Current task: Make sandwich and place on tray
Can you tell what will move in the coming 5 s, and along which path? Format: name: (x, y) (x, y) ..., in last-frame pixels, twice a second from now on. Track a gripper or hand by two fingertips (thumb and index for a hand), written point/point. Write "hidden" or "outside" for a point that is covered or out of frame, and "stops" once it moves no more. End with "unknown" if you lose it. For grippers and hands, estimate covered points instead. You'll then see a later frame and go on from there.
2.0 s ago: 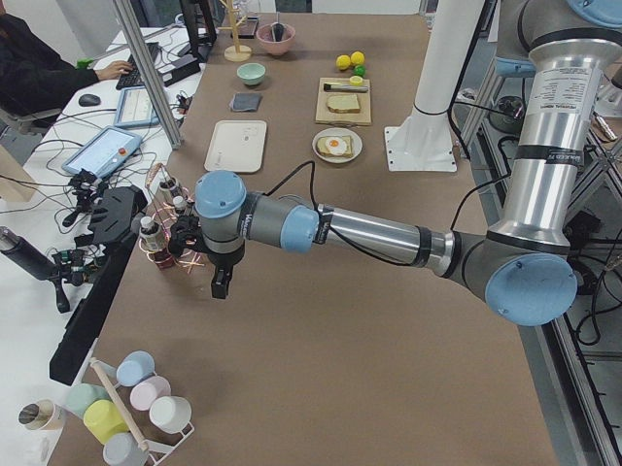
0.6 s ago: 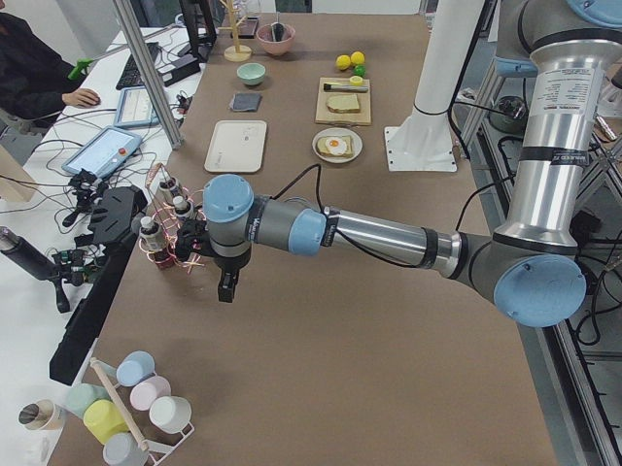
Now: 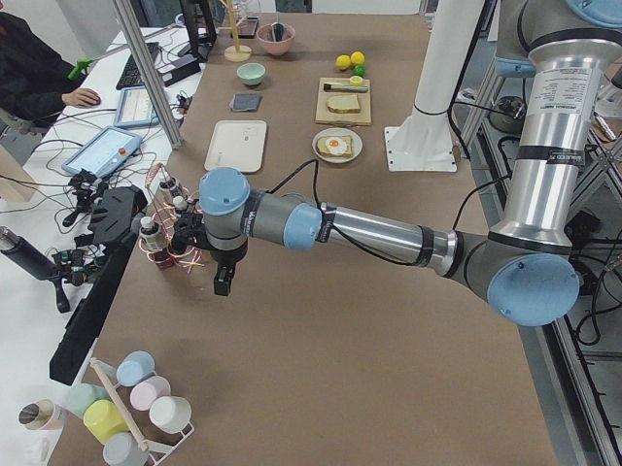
human hand: (93, 93)/(100, 98) (93, 94)/(101, 99) (93, 94)/(101, 99) (89, 92)/(96, 97) (72, 83)/(77, 87) outside outside outside outside outside outside
robot's left gripper: (225, 289)/(235, 256) (225, 285)/(235, 253) (223, 283)/(234, 251) (219, 278)/(230, 246) (219, 277)/(230, 246) (225, 285)/(236, 253) (228, 290)/(239, 258) (227, 270)/(238, 239) (238, 224)/(247, 196) (254, 202)/(259, 175) (258, 197)/(261, 171)
robot's right gripper: (307, 5)/outside (307, 5)/outside (306, 5)/outside (304, 5)/outside (304, 5)/outside (302, 4)/outside (302, 3)/outside (295, 4)/outside (292, 13)/(291, 9) (294, 29)/(293, 27) (306, 52)/(304, 50)

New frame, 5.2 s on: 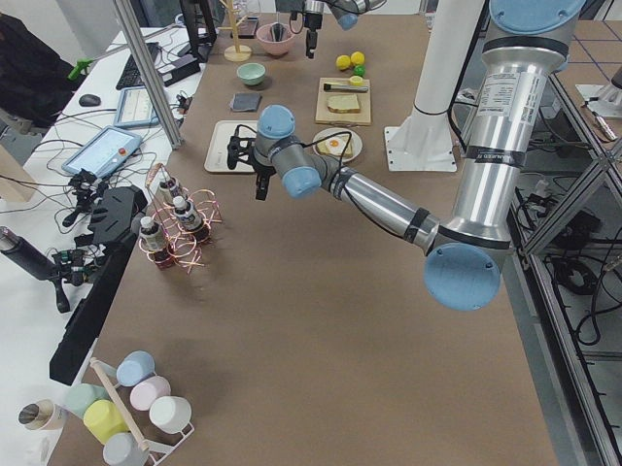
plain bread slice: (343, 103) (343, 103) (343, 103) (343, 103) (343, 103) (343, 103) (344, 103) (345, 103) (343, 108) (339, 115) (337, 124)
robot's left gripper: (259, 197)/(262, 171) (259, 198)/(262, 172) (258, 199)/(261, 173) (258, 199)/(262, 173) (259, 199)/(262, 174) (259, 200)/(262, 174) (259, 200)/(262, 175) (258, 201)/(262, 175) (259, 202)/(262, 177) (259, 206)/(262, 180) (258, 210)/(261, 185)
robot's right gripper: (313, 63)/(310, 60) (327, 83)/(324, 80) (337, 93)/(334, 90) (340, 95)/(338, 91) (343, 99)/(340, 96) (344, 100)/(341, 96) (343, 101)/(342, 100) (344, 99)/(344, 98) (344, 97)/(344, 97) (339, 109)/(339, 109) (337, 121)/(337, 121)

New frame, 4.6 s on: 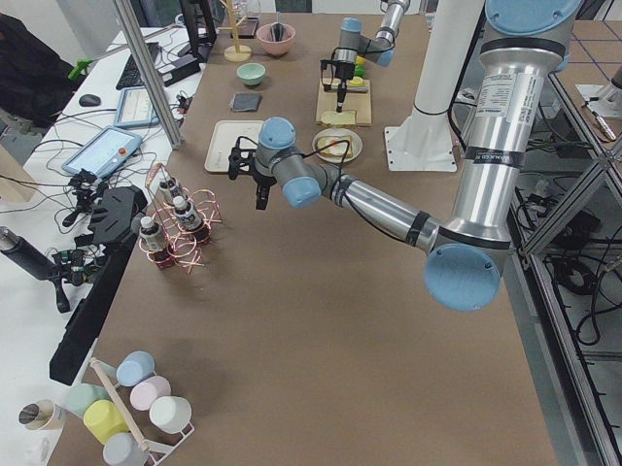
plain bread slice: (338, 117) (336, 126) (334, 134) stops
robot's left gripper: (259, 207)/(262, 181) (257, 211)/(261, 185) (257, 211)/(261, 186) (258, 211)/(261, 185) (263, 203)/(265, 178) (278, 184)/(277, 160) (298, 169)/(296, 148) (320, 165)/(319, 149) (331, 165)/(331, 153) (334, 167)/(333, 158) (338, 166)/(338, 158)
robot's right gripper: (338, 113)/(338, 113) (336, 124)/(336, 123) (334, 129)/(334, 129) (335, 132)/(335, 131) (331, 123)/(330, 121) (318, 110)/(320, 107) (307, 100)/(309, 97) stops

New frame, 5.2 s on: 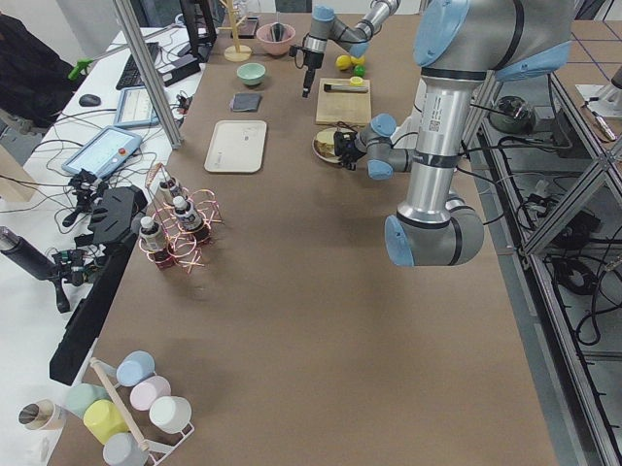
plain bread slice: (333, 138) (326, 132) (318, 126) (298, 123) (267, 121) (238, 121) (229, 131) (226, 137) stops
round white plate: (337, 145) (330, 139) (322, 134) (303, 130) (272, 129) (243, 128) (235, 138) (232, 143) stops
bread slice with fried egg: (335, 146) (328, 140) (320, 134) (301, 130) (270, 129) (241, 129) (233, 139) (230, 144) stops
robot's left gripper: (340, 166)/(339, 160) (339, 161)/(339, 160) (333, 153)/(333, 152) (309, 144)/(309, 143) (281, 140)/(280, 139) (255, 143)/(255, 143) (244, 155)/(243, 154) (244, 157)/(243, 157) (246, 159)/(244, 154) (242, 155)/(237, 145) (242, 156)/(235, 138)
robot's right gripper: (305, 98)/(307, 94) (305, 98)/(308, 94) (305, 98)/(308, 94) (306, 95)/(308, 91) (303, 88)/(305, 84) (301, 86)/(303, 82) (300, 88)/(302, 83) (298, 88)/(299, 83) (296, 88)/(298, 83) (294, 86)/(296, 81) (291, 81)/(293, 77)

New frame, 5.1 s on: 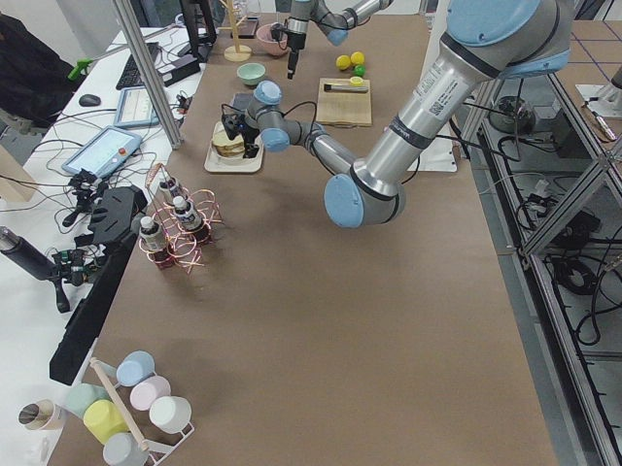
robot's left gripper: (244, 157)/(236, 137) (251, 160)/(245, 139) (233, 173)/(233, 154) (202, 223)/(212, 198) (205, 288)/(214, 256) (238, 326)/(242, 290) (259, 346)/(262, 309) (254, 343)/(258, 305) stops
robot's right gripper: (290, 80)/(293, 76) (284, 66)/(285, 59) (280, 40)/(279, 29) (287, 10)/outside (301, 3)/outside (312, 5)/outside stops

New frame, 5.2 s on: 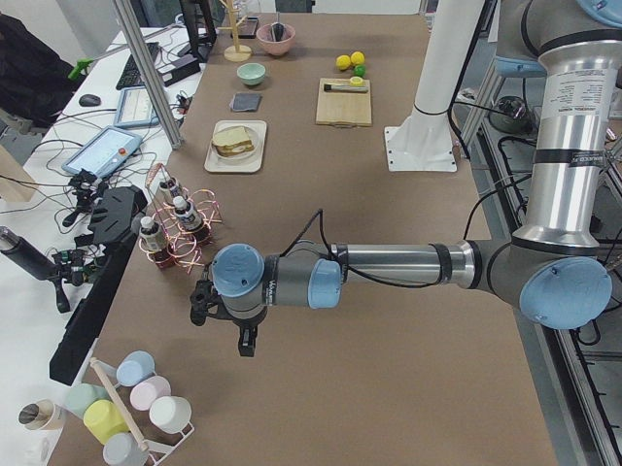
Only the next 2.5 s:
human hand: outside outside (74, 73)/(79, 77) (85, 68)/(91, 71) (106, 60)/(115, 60) (120, 54)/(129, 53)

